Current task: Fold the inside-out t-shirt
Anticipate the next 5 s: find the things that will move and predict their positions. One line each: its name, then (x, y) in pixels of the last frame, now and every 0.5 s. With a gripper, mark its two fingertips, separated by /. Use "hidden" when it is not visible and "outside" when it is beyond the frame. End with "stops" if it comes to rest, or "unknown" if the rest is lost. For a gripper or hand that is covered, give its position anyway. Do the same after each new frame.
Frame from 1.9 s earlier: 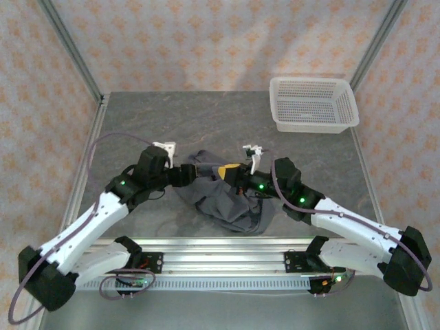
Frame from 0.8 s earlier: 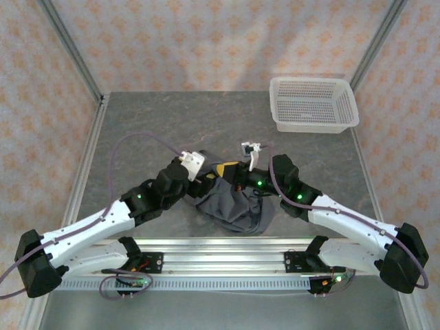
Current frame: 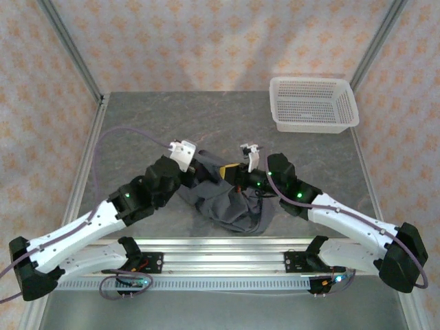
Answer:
dark grey t-shirt: (225, 195) (224, 195) (220, 195) (216, 195) (213, 195) (215, 197) (215, 197) (215, 197) (200, 157) (185, 138) (187, 145)
robot's left gripper: (192, 153)/(192, 153) (207, 152)/(207, 152) (185, 146)/(185, 146) (105, 171)/(121, 164) (153, 148)/(168, 147) (153, 144)/(169, 143) (182, 160)/(195, 157) (193, 152)/(200, 152) (190, 109)/(190, 109) (194, 105)/(194, 105) (217, 121)/(217, 121)
robot's right gripper: (222, 169)/(222, 169) (222, 184)/(229, 177) (222, 165)/(239, 158) (232, 160)/(250, 160) (181, 191)/(194, 178) (187, 176)/(188, 175) (222, 172)/(235, 170) (230, 175)/(245, 173) (235, 168)/(253, 167) (226, 157)/(245, 154) (213, 138)/(218, 137)

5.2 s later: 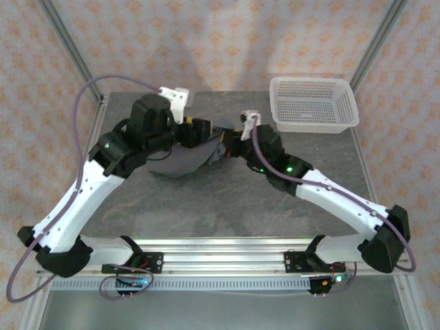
dark grey t-shirt: (190, 147) (240, 152) (251, 165) (244, 169) (236, 178) (230, 186) (227, 191) (223, 198) (224, 201) stops
robot's left gripper: (192, 119)/(209, 123) (168, 177)/(186, 174) (207, 180)/(227, 193) (206, 149)/(206, 149) (212, 152)/(212, 152) (211, 156)/(211, 156) (177, 150)/(184, 150) (173, 158)/(183, 157) (203, 183)/(203, 183) (202, 155)/(202, 155) (205, 159)/(205, 159)
robot's right gripper: (225, 132)/(225, 132) (264, 108)/(264, 108) (258, 108)/(258, 108) (297, 112)/(297, 112) (274, 144)/(286, 149) (220, 185)/(230, 181) (217, 183)/(217, 183) (223, 174)/(223, 174) (225, 173)/(225, 173) (231, 190)/(238, 188) (213, 176)/(224, 164)

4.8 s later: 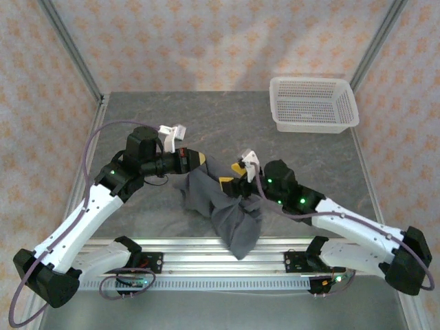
robot's left gripper: (204, 158)/(204, 158) (194, 157)/(194, 157) (170, 162)/(186, 160) (195, 165)/(210, 165) (214, 160)/(214, 160) (208, 146)/(208, 146) (210, 153)/(210, 153) (184, 159)/(192, 158) (172, 161)/(185, 162) (218, 155)/(223, 157) (222, 153)/(224, 153)
robot's right gripper: (221, 178)/(232, 167) (211, 175)/(211, 175) (229, 158)/(229, 158) (225, 154)/(225, 154) (230, 156)/(230, 156) (231, 179)/(238, 176) (213, 160)/(221, 153) (217, 163)/(217, 163) (226, 147)/(226, 147) stops

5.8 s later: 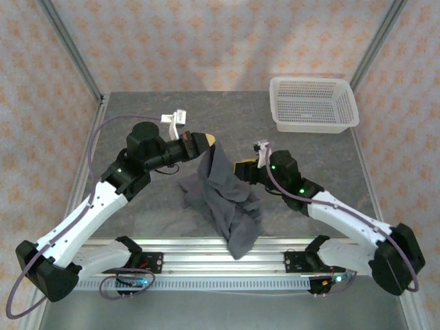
robot's left gripper: (214, 139)/(214, 139) (211, 138)/(211, 138) (207, 139)/(207, 139) (207, 137)/(207, 137) (206, 138)/(206, 138) (202, 140)/(202, 140) (195, 150)/(200, 148) (193, 161)/(213, 169) (191, 150)/(207, 154) (203, 149)/(203, 149) (209, 154)/(210, 154)
robot's right gripper: (234, 164)/(241, 162) (206, 160)/(217, 154) (227, 151)/(237, 148) (203, 164)/(219, 155) (213, 148)/(231, 143) (231, 165)/(231, 165) (234, 164)/(234, 164) (231, 165)/(231, 165) (223, 168)/(223, 168) (230, 169)/(230, 169) (219, 179)/(230, 173)

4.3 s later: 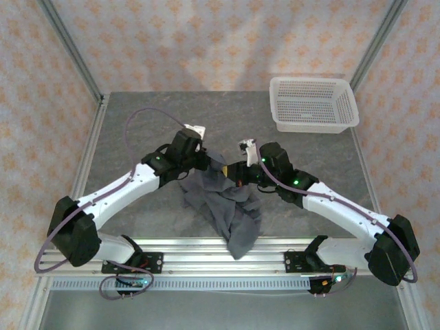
robot's left gripper: (202, 151)/(208, 152) (208, 153)/(208, 153) (210, 153)/(210, 153) (210, 151)/(211, 151) (210, 153)/(210, 153) (212, 155)/(213, 155) (207, 152)/(216, 152) (209, 155)/(209, 155) stops
robot's right gripper: (225, 169)/(225, 169) (230, 174)/(238, 171) (210, 169)/(225, 159) (208, 157)/(224, 146) (239, 152)/(253, 148) (243, 166)/(256, 164) (230, 167)/(230, 167) (239, 161)/(242, 160) (218, 169)/(225, 165) (211, 164)/(224, 157) (226, 155)/(226, 155)

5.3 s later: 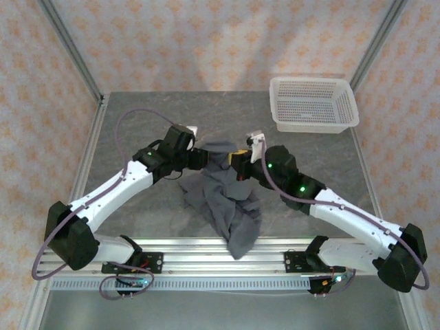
robot's left gripper: (194, 155)/(204, 156) (184, 149)/(197, 152) (204, 149)/(220, 156) (212, 139)/(223, 143) (218, 143)/(219, 143) (220, 136)/(220, 136) (222, 139)/(222, 139) stops
robot's right gripper: (230, 154)/(230, 154) (239, 158)/(239, 158) (233, 159)/(233, 159) (226, 159)/(226, 159) (227, 162)/(227, 162) (244, 163)/(248, 164) (234, 161)/(245, 160) (216, 156)/(233, 150) (236, 149)/(249, 147) (250, 160)/(261, 160) (232, 164)/(247, 161)

